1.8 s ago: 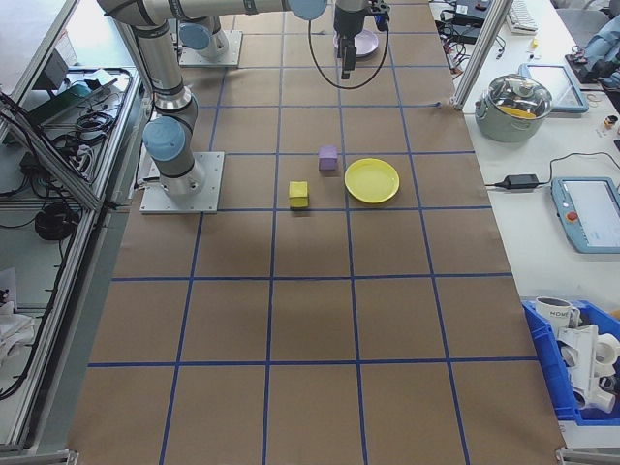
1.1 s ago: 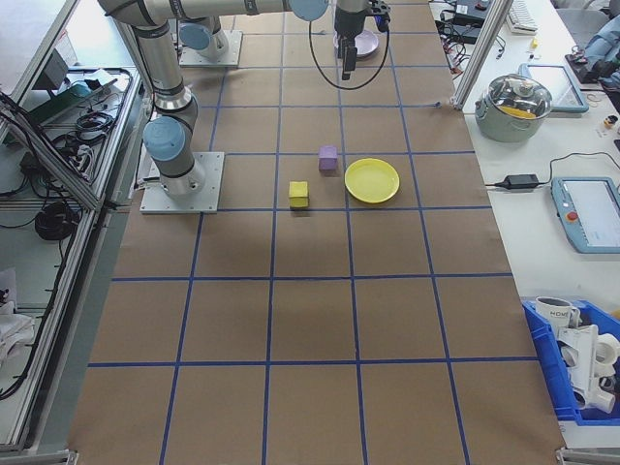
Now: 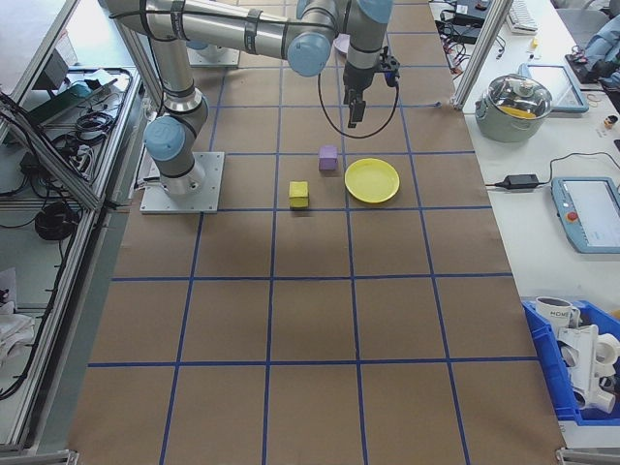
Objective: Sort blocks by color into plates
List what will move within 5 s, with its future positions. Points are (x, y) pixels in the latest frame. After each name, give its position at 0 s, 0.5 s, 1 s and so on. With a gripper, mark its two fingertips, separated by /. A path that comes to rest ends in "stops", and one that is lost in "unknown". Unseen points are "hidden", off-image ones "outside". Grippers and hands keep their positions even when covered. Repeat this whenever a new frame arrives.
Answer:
yellow block: (298, 195) (298, 195) (297, 195) (297, 195) (316, 190) (340, 184) (363, 177) (370, 178) stops
robot's right gripper: (347, 105)/(351, 126) (318, 160)/(319, 183) (299, 186)/(299, 201) (294, 191)/(294, 202) (316, 179)/(315, 191) (353, 165)/(354, 177) (364, 164)/(366, 181) (367, 164)/(370, 184) (361, 147)/(364, 167) (339, 138)/(341, 157) (324, 150)/(325, 162)

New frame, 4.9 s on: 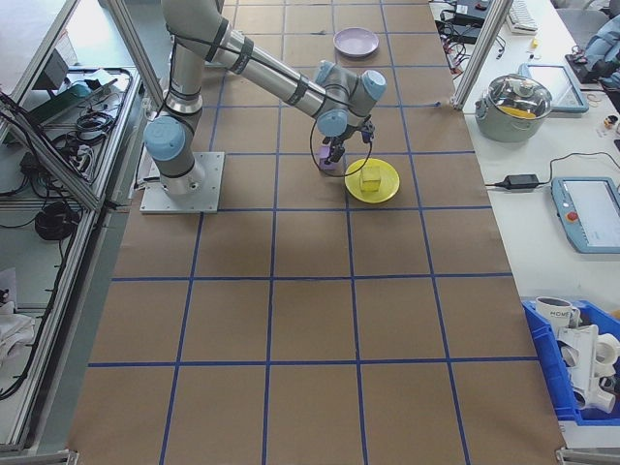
purple block: (327, 158) (327, 142) (327, 126) (325, 109) (322, 92) (320, 81) stops
robot's left gripper: outside outside outside outside outside outside/(339, 0) outside/(340, 1) outside/(342, 7) (339, 18)/(341, 32) (332, 45)/(332, 60) (326, 61)/(326, 76)
robot's right gripper: (325, 148)/(326, 162) (321, 155)/(322, 162) (326, 139)/(326, 147) (317, 100)/(318, 107) (312, 72)/(313, 80) (312, 71)/(315, 85) (313, 69)/(316, 85) (330, 68)/(331, 85) (345, 74)/(342, 92) (336, 73)/(330, 92) (334, 68)/(328, 87)

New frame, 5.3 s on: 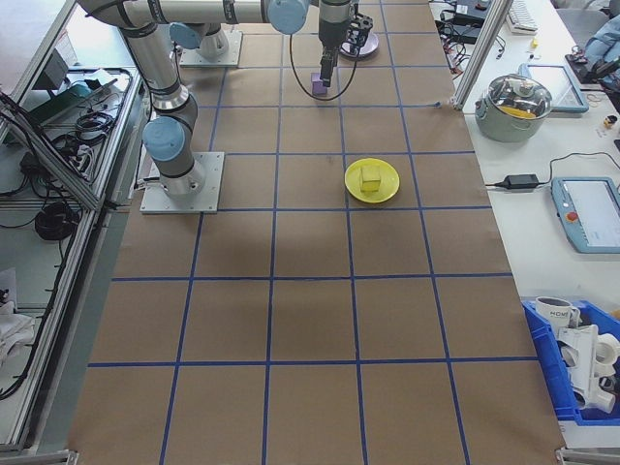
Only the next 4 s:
purple block: (320, 83) (320, 83) (321, 79) (323, 72) (341, 50) (353, 34) (358, 30) (360, 36) (362, 42)
robot's left gripper: (324, 67)/(324, 82) (320, 72)/(320, 87) (319, 83)/(319, 83) (323, 75)/(323, 75) (341, 51)/(341, 51) (355, 26)/(355, 26) (361, 24)/(359, 34) (363, 24)/(360, 36) (361, 15)/(360, 27)
robot's right gripper: (334, 67)/(328, 86) (334, 66)/(328, 85) (334, 66)/(328, 86) (334, 66)/(328, 85) (332, 61)/(326, 80) (328, 52)/(321, 72) (327, 49)/(320, 69) stops

